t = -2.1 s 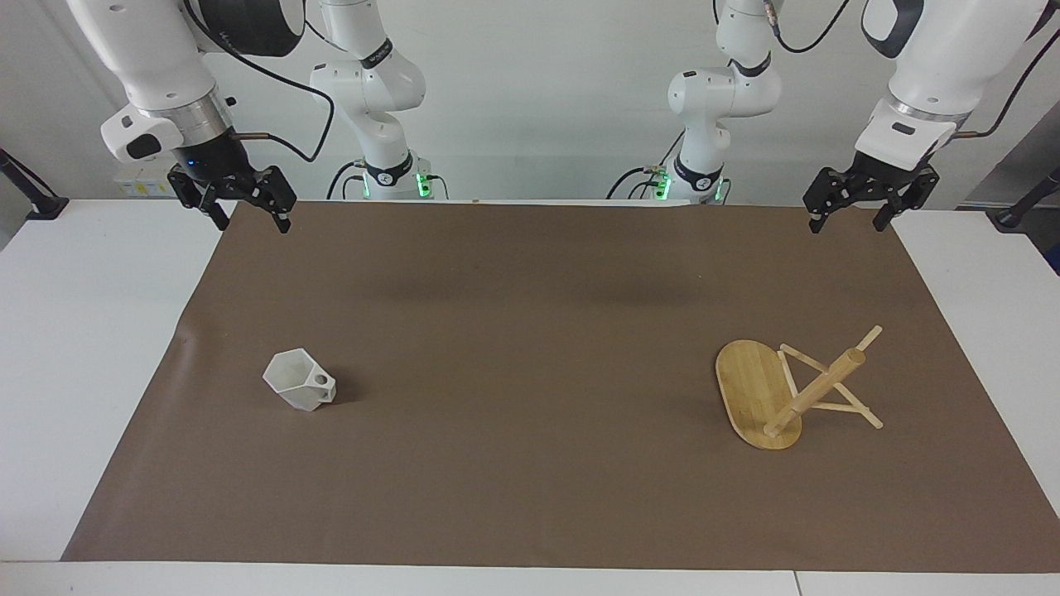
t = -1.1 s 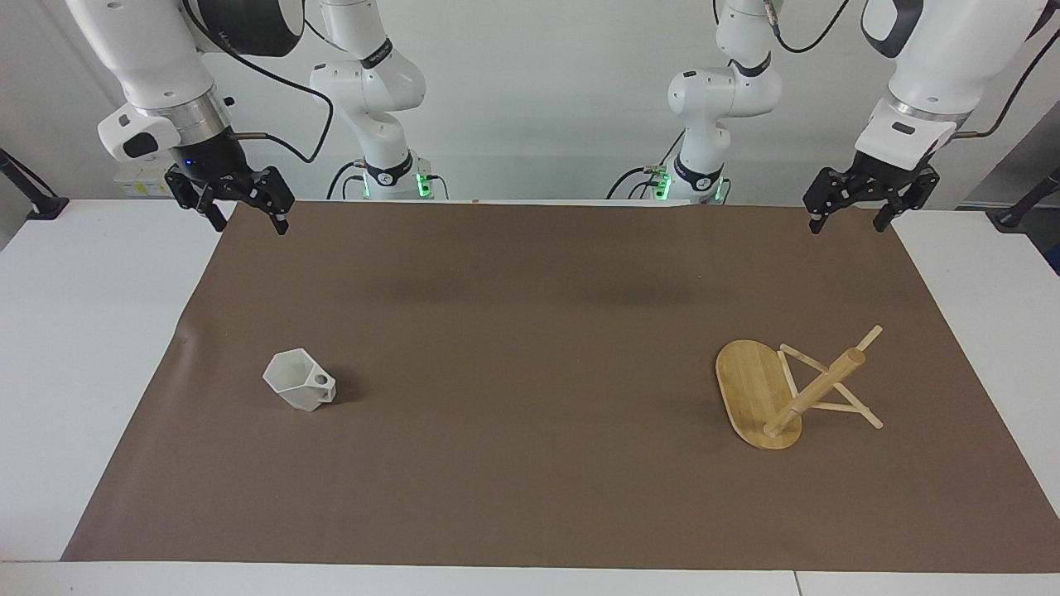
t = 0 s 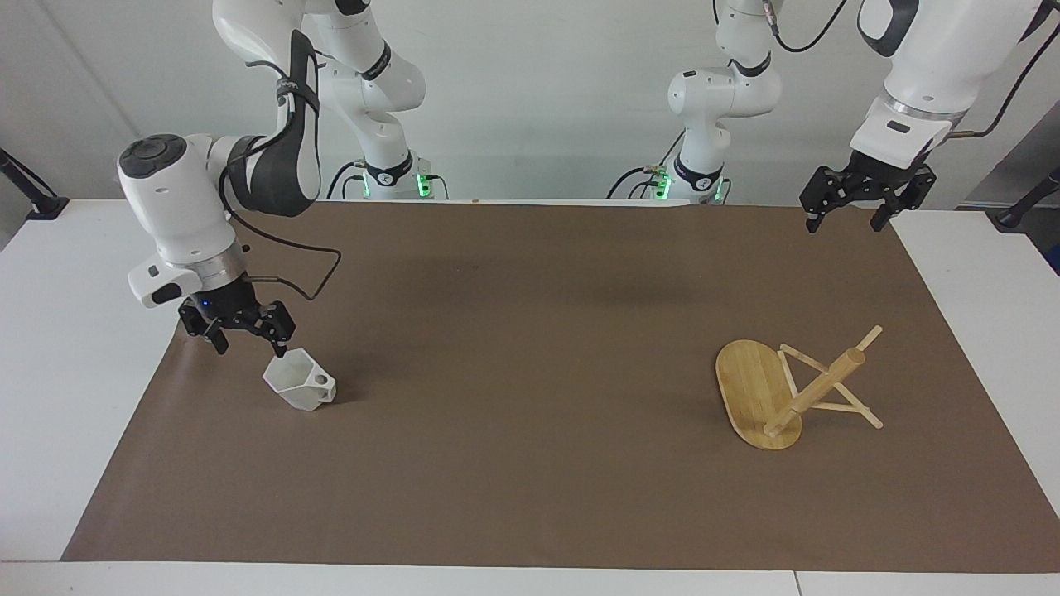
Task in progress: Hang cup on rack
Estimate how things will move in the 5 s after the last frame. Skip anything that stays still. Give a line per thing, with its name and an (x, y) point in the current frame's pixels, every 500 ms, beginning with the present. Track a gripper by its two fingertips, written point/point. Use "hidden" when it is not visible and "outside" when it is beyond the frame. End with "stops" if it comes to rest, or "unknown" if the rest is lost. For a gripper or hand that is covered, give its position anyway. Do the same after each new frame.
white faceted cup: (298, 379) (298, 379) (298, 379) (298, 379) (296, 373) (294, 350) (296, 295) (365, 249) (484, 226) (546, 238) (618, 248)
robot's left gripper: (814, 227)/(874, 225) (813, 227)/(873, 225) (812, 227)/(872, 225) (811, 227)/(872, 225) (812, 227)/(872, 225) (815, 227)/(875, 225) (811, 227)/(872, 225) (810, 227)/(870, 225) (809, 223)/(867, 232) (789, 220)/(844, 248) (763, 214)/(811, 256)
robot's right gripper: (226, 350)/(281, 353) (241, 369)/(293, 370) (249, 366)/(294, 367) (261, 369)/(279, 369) (267, 368)/(270, 368) (271, 344)/(273, 344) (268, 254)/(270, 254) (369, 240)/(371, 239) (468, 229)/(470, 227) (537, 249)/(539, 247) (590, 251)/(592, 250)

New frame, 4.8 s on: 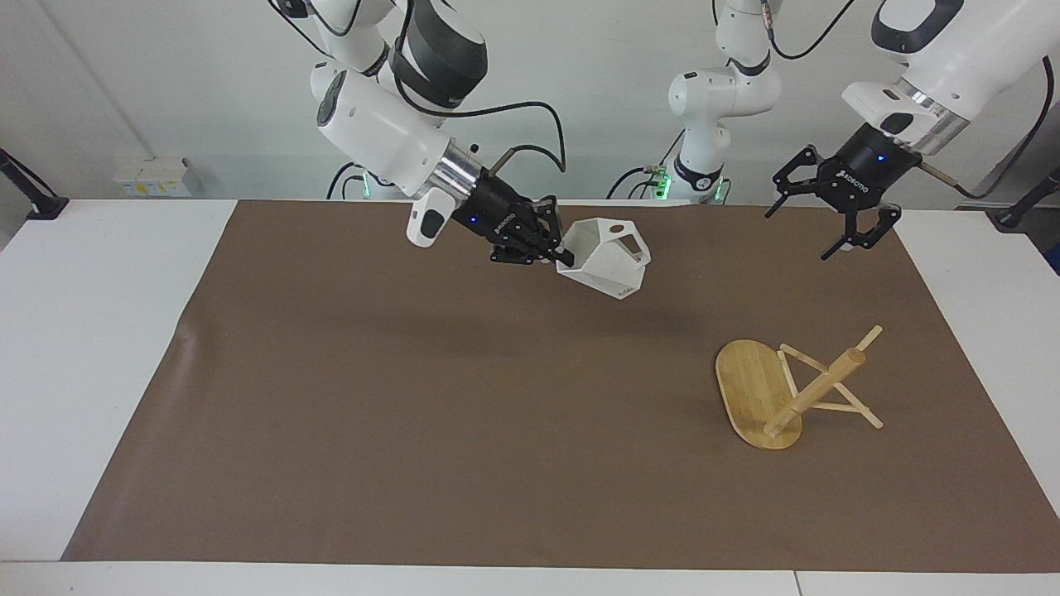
white faceted cup: (603, 258) (640, 234) (656, 223) stops
robot's left gripper: (772, 217)/(824, 254) (747, 211)/(789, 256) (729, 214)/(759, 260) (702, 202)/(724, 249) (682, 211)/(704, 255) (675, 214)/(697, 257) (670, 216)/(693, 260) (670, 224)/(695, 267) (659, 220)/(683, 264) (652, 217)/(676, 261) (653, 226)/(671, 259)
robot's right gripper: (570, 263)/(572, 261) (618, 232)/(620, 230) stops

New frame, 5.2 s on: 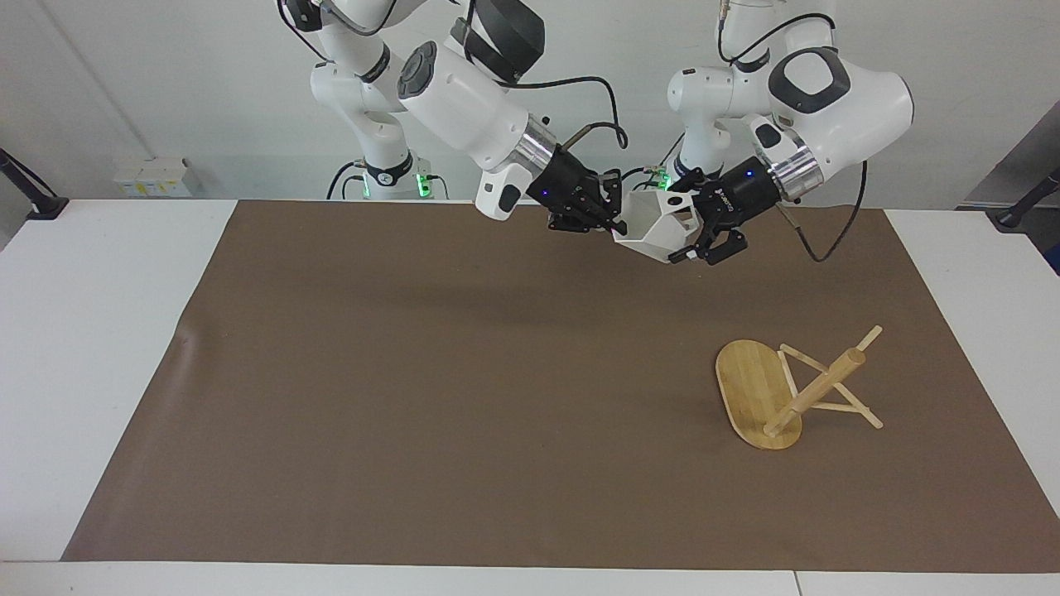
white faceted cup: (656, 225) (654, 225) (661, 240) (680, 259) (704, 279) (703, 327) (715, 337) (735, 345) (748, 357) (760, 365) (776, 369)
robot's left gripper: (652, 225)/(671, 259) (650, 225)/(669, 259) (657, 237)/(679, 271) (678, 259)/(706, 291) (704, 276)/(738, 304) (692, 313)/(728, 336) (701, 322)/(739, 343) (727, 332)/(768, 353) (729, 343)/(770, 363) (738, 348)/(778, 365) (742, 352)/(780, 366)
robot's right gripper: (623, 231)/(625, 230) (610, 236)/(636, 221) (587, 241)/(636, 212) (505, 287)/(557, 259) (362, 303)/(421, 284) (266, 265)/(330, 259) (248, 239)/(307, 238) (262, 214)/(320, 211) (257, 215)/(317, 213) (247, 223)/(307, 221) (236, 227)/(296, 226)

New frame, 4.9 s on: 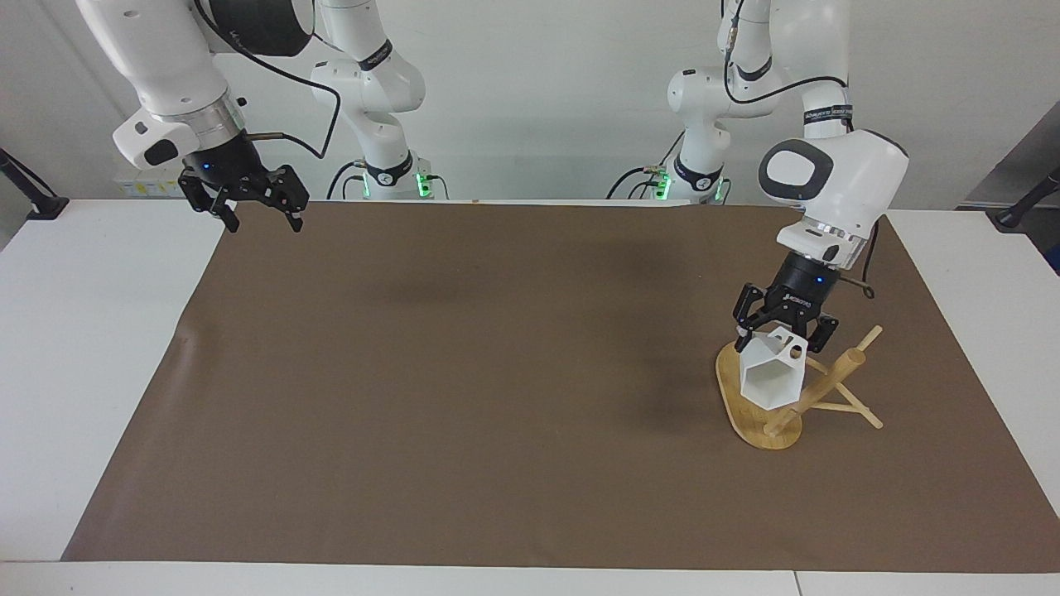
white faceted cup: (773, 368) (784, 371) (790, 375) (793, 385) stops
robot's left gripper: (742, 351)/(781, 365) (751, 355)/(789, 368) (756, 358)/(793, 369) (758, 366)/(796, 376) (757, 365)/(801, 377) (762, 360)/(812, 374) (781, 345)/(836, 356) (800, 293)/(861, 303) (794, 248)/(855, 258) (791, 215)/(853, 225) (798, 206)/(860, 217)

